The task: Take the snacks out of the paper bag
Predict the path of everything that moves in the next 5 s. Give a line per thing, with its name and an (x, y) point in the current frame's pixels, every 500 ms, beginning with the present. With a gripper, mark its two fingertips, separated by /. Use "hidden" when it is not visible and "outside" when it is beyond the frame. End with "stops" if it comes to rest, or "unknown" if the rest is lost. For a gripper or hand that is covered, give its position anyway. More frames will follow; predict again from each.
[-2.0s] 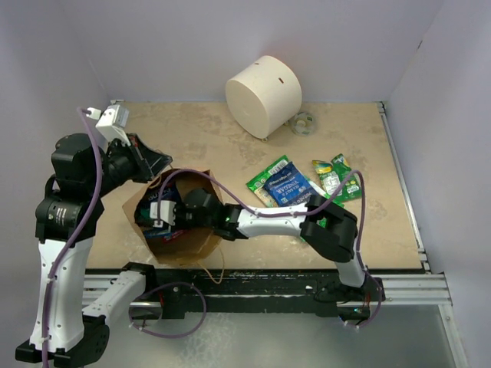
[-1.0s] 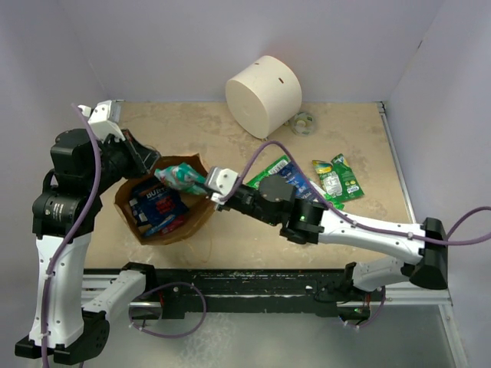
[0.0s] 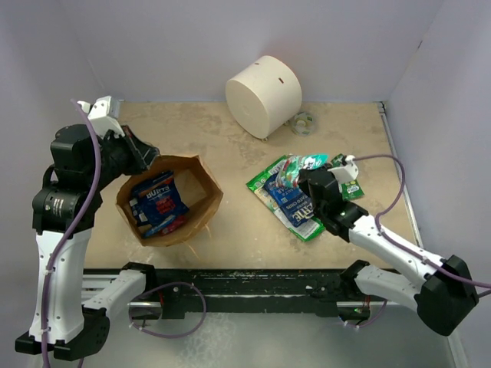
brown paper bag: (169, 199) (169, 199) (169, 199) (170, 199) (174, 198) (178, 193) (181, 179) (175, 164) (197, 162) (202, 171) (193, 172)
teal Fox's candy bag: (300, 169) (299, 179) (298, 188) (298, 197) (299, 198) stops
blue Burts crisp bag: (160, 199) (160, 199) (160, 199) (160, 199) (164, 199) (169, 199) (176, 198) hidden (188, 171) (212, 177) (189, 170)
light blue snack bar: (159, 226) (159, 226) (159, 226) (159, 226) (167, 226) (176, 227) (189, 219) hidden hidden (207, 204) (190, 199)
small red snack packet: (173, 224) (173, 224) (173, 224) (173, 224) (180, 224) (188, 223) (195, 204) (188, 177) hidden (219, 204) (202, 197)
navy and white snack packet: (141, 211) (141, 211) (141, 211) (141, 211) (148, 213) (156, 216) hidden hidden hidden (194, 186) (176, 187)
robot's left gripper: (158, 149)/(158, 149) (158, 149)/(158, 149) (159, 148)/(159, 148) (160, 150)/(160, 150) (167, 157)/(167, 157) (161, 144)/(161, 144) (149, 114)/(149, 114) (199, 134)/(199, 134) (190, 135)/(190, 135) (183, 121)/(183, 121) (173, 102)/(173, 102)
robot's right gripper: (302, 170)/(302, 170) (300, 183)/(300, 183) (298, 195)/(301, 204) (299, 200)/(310, 212) (263, 176)/(281, 166) (204, 193)/(211, 164) (207, 173)/(219, 146) (223, 192)/(235, 168) (248, 121)/(272, 115) (247, 139)/(268, 139) (228, 146)/(244, 149)

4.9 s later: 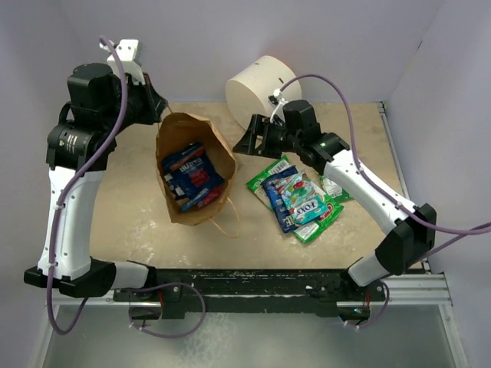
brown paper bag: (195, 169) (188, 182) (203, 207) (203, 204) (203, 202) (203, 202) (203, 205) (204, 203) (205, 200) (204, 200) (202, 197)
blue Burts crisp bag: (193, 170) (178, 171) (196, 196) (195, 196) (194, 195) stops
light blue snack bar: (195, 200) (170, 193) (193, 203) (192, 205) (190, 207) (190, 207) (192, 207) (194, 208) (195, 209) (193, 209) (191, 209)
small red snack packet: (209, 197) (179, 198) (198, 208) (199, 209) (200, 210) (199, 211) hidden hidden (205, 211) stops
robot's left gripper: (167, 101)/(167, 101) (206, 127)/(206, 127) (233, 166)/(233, 166) (229, 165)/(229, 165) (217, 159)/(217, 159) (217, 157)/(217, 157) (214, 156)/(214, 156) (210, 153)/(210, 153) (209, 151)/(209, 151) (205, 152)/(205, 152) (202, 151)/(202, 151)
robot's right gripper: (235, 149)/(252, 152) (230, 169)/(247, 172) (261, 179)/(282, 177) (265, 164)/(281, 141) (210, 223)/(210, 202) (198, 220)/(198, 202) (202, 207)/(203, 189) (191, 192)/(192, 175) (184, 186)/(184, 168) (191, 190)/(191, 174) (181, 179)/(182, 163)

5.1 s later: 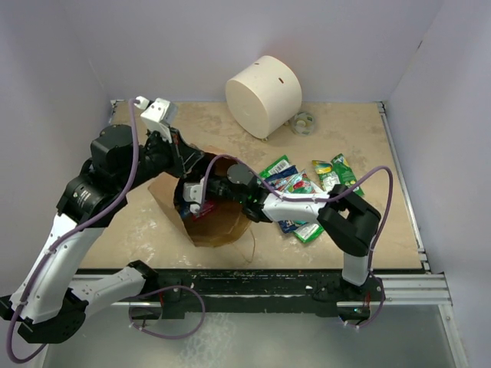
brown paper bag: (202, 196) (204, 201) (208, 206) (208, 203) (194, 212) (195, 210) (197, 207) (196, 207) (198, 196) (197, 192) (199, 199)
blue Burts crisp bag: (193, 191) (194, 195) (199, 198) (202, 195) (195, 202) (195, 202) (195, 202) (194, 202) (190, 199) (188, 194) (192, 199)
light blue snack bar: (191, 209) (193, 212) hidden (202, 217) hidden hidden hidden (192, 218) (195, 214) (192, 209) (189, 211)
small red snack packet: (203, 209) (203, 215) (204, 219) (209, 218) (198, 222) (199, 221) (200, 221) (200, 221) (202, 218) (200, 212) (199, 215)
robot's left gripper: (204, 151)/(204, 151) (208, 156)/(208, 156) (217, 163)/(217, 163) (217, 162)/(217, 162) (210, 158)/(210, 158) (202, 156)/(202, 156) (219, 157)/(219, 157) (228, 159)/(228, 159) (203, 139)/(203, 139) (184, 118)/(184, 118) (207, 158)/(207, 158)
robot's right gripper: (180, 178)/(182, 163) (197, 199)/(192, 184) (205, 206)/(202, 191) (195, 186)/(195, 171) (190, 183)/(189, 168) (197, 193)/(191, 178) (183, 198)/(175, 185) (174, 186)/(170, 180) (189, 171)/(189, 171) (182, 150)/(182, 150) (198, 182)/(198, 182)

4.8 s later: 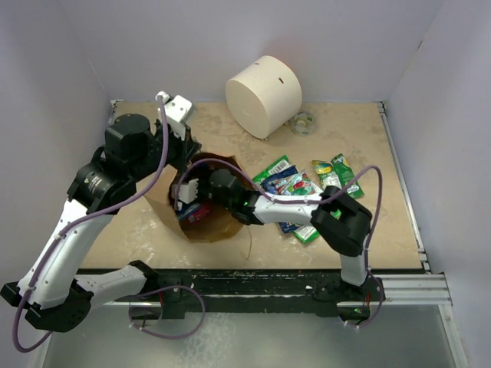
brown paper bag: (197, 196) (202, 204) stops
blue Burts crisp bag: (189, 195) (198, 206) (200, 212) (201, 216) (200, 213) (230, 176) (276, 136) (283, 152) (290, 169) (293, 182) (297, 189)
robot's left gripper: (201, 143)/(201, 143) (205, 160)/(205, 160) (205, 158)/(205, 158) (209, 157)/(209, 157) (204, 154)/(204, 154) (198, 152)/(198, 152) (196, 154)/(196, 154) stops
robot's right gripper: (193, 170)/(193, 170) (208, 190)/(208, 190) (218, 214)/(218, 212) (210, 220)/(207, 213) (204, 215)/(204, 215) (235, 170)/(235, 170) (318, 112)/(318, 112) (293, 126)/(293, 126) (295, 166)/(295, 166) (308, 189)/(308, 189) (309, 197)/(318, 205)

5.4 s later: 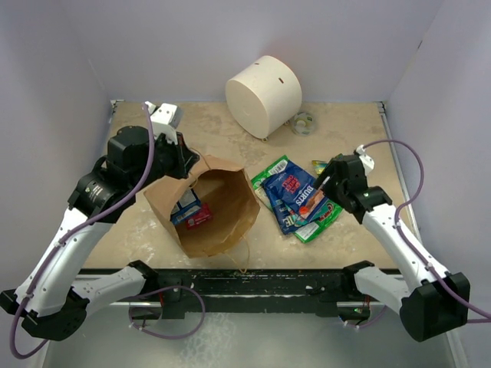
light blue snack bar: (186, 214) (185, 214) (189, 214) hidden hidden hidden hidden hidden hidden (189, 213) (206, 206)
robot's left gripper: (198, 156)/(198, 156) (196, 155)/(196, 155) (209, 159)/(209, 159) (212, 159)/(212, 159) (208, 158)/(208, 158) (201, 155)/(201, 155) (206, 157)/(206, 157) (205, 162)/(205, 162) (193, 166)/(193, 166) stops
robot's right gripper: (315, 182)/(332, 194) (274, 173)/(292, 158) (218, 214)/(217, 198) (204, 216)/(201, 206) (197, 212)/(197, 202) (194, 212)/(194, 197) (197, 221)/(191, 205) (190, 206)/(189, 200) (191, 197)/(191, 197) (205, 195)/(205, 195) (219, 185)/(219, 185)

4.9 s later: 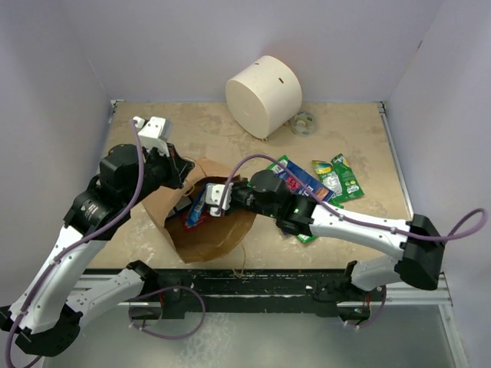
light blue snack bar: (196, 209) (231, 199) (265, 153) (291, 162) (302, 186) stops
robot's left gripper: (193, 163)/(193, 163) (189, 164)/(189, 164) (183, 170)/(183, 170) (180, 169)/(180, 169) (180, 169)/(180, 169) (184, 166)/(184, 166) (195, 167)/(195, 167) (196, 167)/(196, 167) (197, 167)/(197, 167) (200, 168)/(200, 168) (206, 171)/(206, 171)
robot's right gripper: (212, 186)/(212, 186) (245, 182)/(245, 182) (284, 142)/(284, 142) (309, 158)/(309, 158) (313, 188)/(313, 188) (303, 198)/(307, 193) (263, 197)/(267, 185) (211, 231)/(208, 219) (205, 228)/(201, 215) (203, 233)/(197, 223) (193, 231)/(188, 223)

